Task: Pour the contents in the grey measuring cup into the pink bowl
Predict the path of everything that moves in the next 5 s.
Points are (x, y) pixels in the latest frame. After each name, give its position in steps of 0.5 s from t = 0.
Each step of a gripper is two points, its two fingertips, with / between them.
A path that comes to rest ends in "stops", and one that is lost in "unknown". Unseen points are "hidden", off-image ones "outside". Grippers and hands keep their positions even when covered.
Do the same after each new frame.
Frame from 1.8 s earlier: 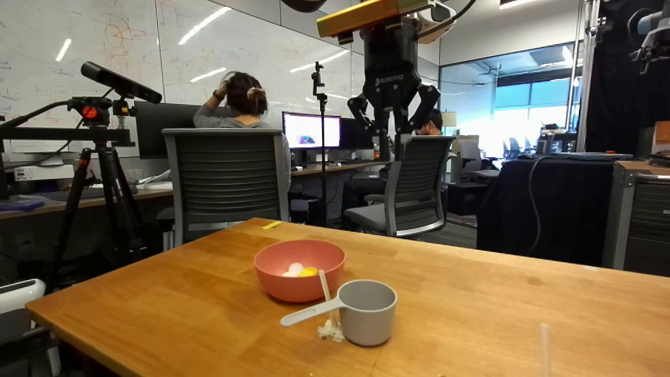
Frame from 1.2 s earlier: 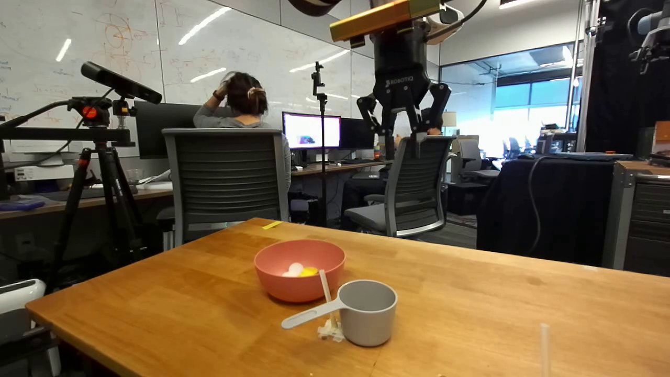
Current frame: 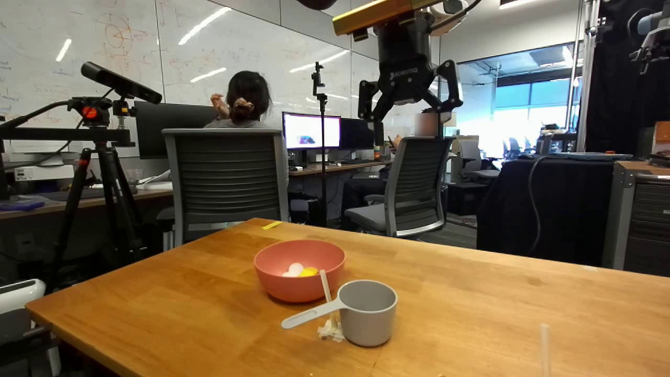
grey measuring cup: (357, 313) (357, 313) (357, 313) (357, 313) (357, 313) (357, 313) (357, 313) (358, 313) (366, 308) (378, 299) (372, 276)
gripper: (440, 141)/(384, 146) (426, 188)/(371, 186) (363, 251)/(311, 240) (325, 288)/(275, 276) (332, 306)/(284, 290) (322, 329)/(281, 310) (315, 338)/(283, 321) (312, 338)/(299, 330) (319, 334)/(309, 328) (336, 324)/(325, 318) (343, 297)/(331, 295)

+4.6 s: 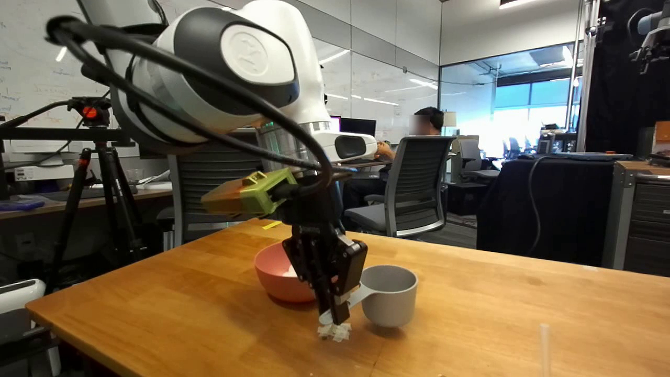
grey measuring cup: (380, 297) (369, 271) (351, 248) (342, 238) (333, 227) (327, 217) (328, 209) (328, 204) (326, 200) (328, 193) (326, 191)
gripper: (340, 319)/(329, 315) (339, 291)/(328, 290) (326, 266)/(315, 268) (329, 232)/(319, 238) (313, 235)/(304, 244) (299, 230)/(292, 240) (304, 220)/(299, 232) (309, 211)/(306, 225) (311, 202)/(310, 217) (314, 191)/(315, 206) (310, 185)/(313, 200)

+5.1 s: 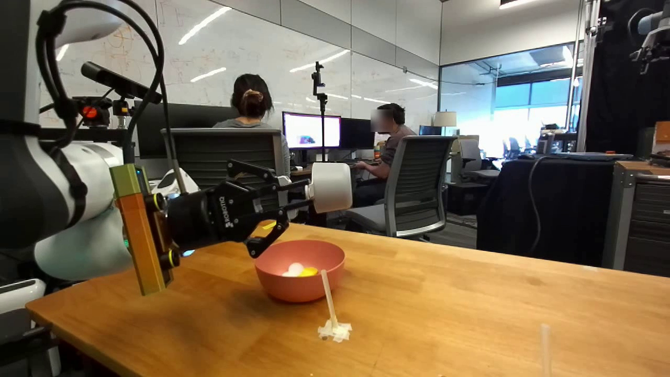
grey measuring cup: (325, 191) (320, 187) (319, 194) (334, 215) (359, 239) (380, 261) (406, 292) (402, 309) (393, 306) stops
gripper: (308, 184)/(312, 199) (302, 179)/(308, 193) (298, 182)/(304, 196) (318, 214)/(321, 229) (345, 241)/(344, 257) (352, 271)/(345, 285) (375, 296)/(362, 306) (369, 323)/(356, 324) (346, 320)/(336, 316) (345, 315)/(335, 310) (357, 314)/(330, 301)

